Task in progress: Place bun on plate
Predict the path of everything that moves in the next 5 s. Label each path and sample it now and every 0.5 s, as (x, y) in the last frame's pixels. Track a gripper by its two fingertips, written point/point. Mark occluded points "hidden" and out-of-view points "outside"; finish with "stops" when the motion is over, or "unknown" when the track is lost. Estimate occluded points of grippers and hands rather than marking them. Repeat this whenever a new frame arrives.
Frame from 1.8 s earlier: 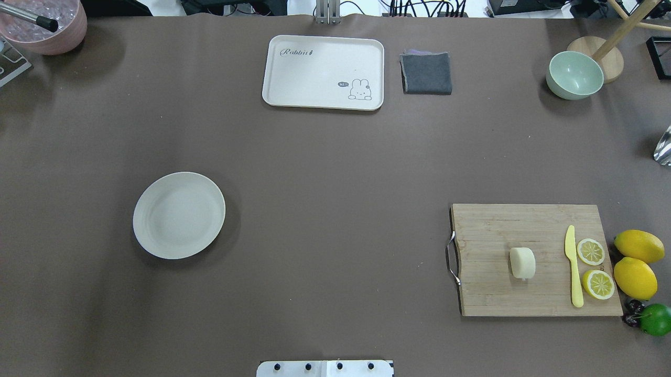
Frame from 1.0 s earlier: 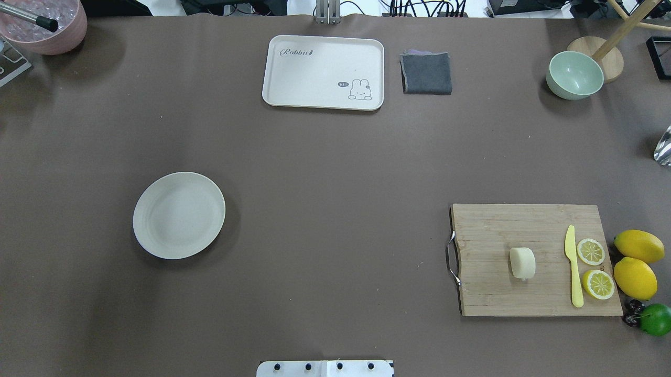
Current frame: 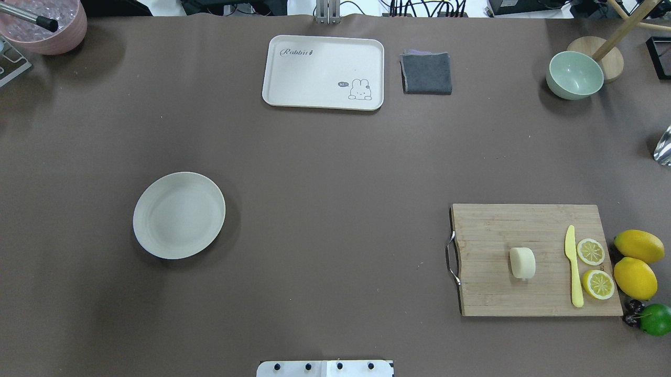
round cream plate: (179, 216) (179, 216) (179, 216) (179, 216) (179, 216) (179, 216) (179, 216) (186, 216) (232, 208) (290, 209) (309, 214)
robot's left gripper: outside outside outside outside/(8, 142) (48, 170)/(80, 174) (112, 202)/(141, 205) (130, 212)/(152, 214) (145, 214)/(147, 214) (186, 200)/(187, 200) (250, 211)/(251, 211) (270, 217)/(273, 217)
robot's right gripper: outside outside outside (667, 143)/outside (601, 159)/(643, 159) (584, 163)/(625, 164) (576, 166)/(617, 168) (576, 166)/(616, 168) (575, 167)/(616, 169) (572, 169)/(613, 170) (564, 173)/(604, 175)

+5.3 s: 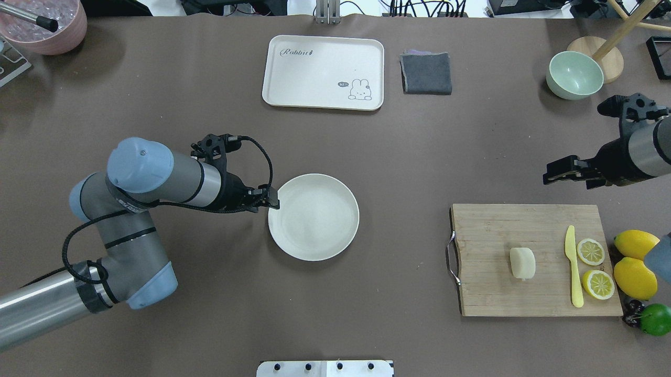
white steamed bun: (522, 263) (522, 263) (522, 263) (522, 263) (521, 263) (485, 254) (417, 236) (354, 219) (324, 210) hidden hidden
robot's left gripper: (260, 207)/(274, 205) (184, 147)/(217, 141) (118, 110)/(153, 108) (112, 107)/(147, 107) (106, 104)/(142, 103) outside/(13, 59) outside outside outside stops
robot's right gripper: (545, 180)/(585, 184) (507, 208)/(548, 213) (506, 235)/(546, 238) (502, 253)/(539, 254) (508, 257)/(520, 257) (480, 249)/(484, 249) (410, 229)/(414, 229) (349, 213)/(353, 214) (315, 206)/(320, 207) (294, 208)/(327, 214) (290, 204)/(331, 212)

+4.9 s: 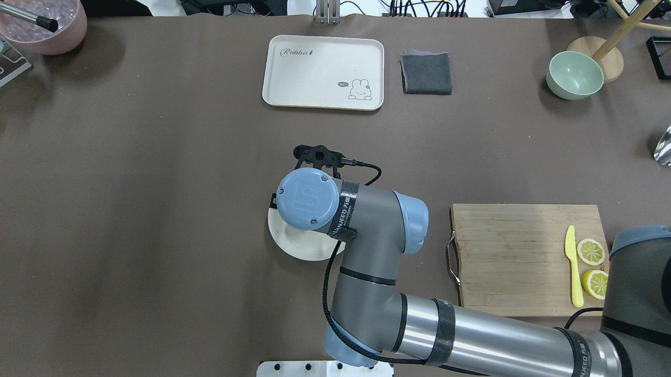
robot's right gripper: (290, 206)/(330, 214) (299, 186)/(340, 194) (345, 155)/(387, 163) (417, 122)/(459, 128) (513, 106)/(558, 108) (637, 123)/outside outside outside outside outside outside

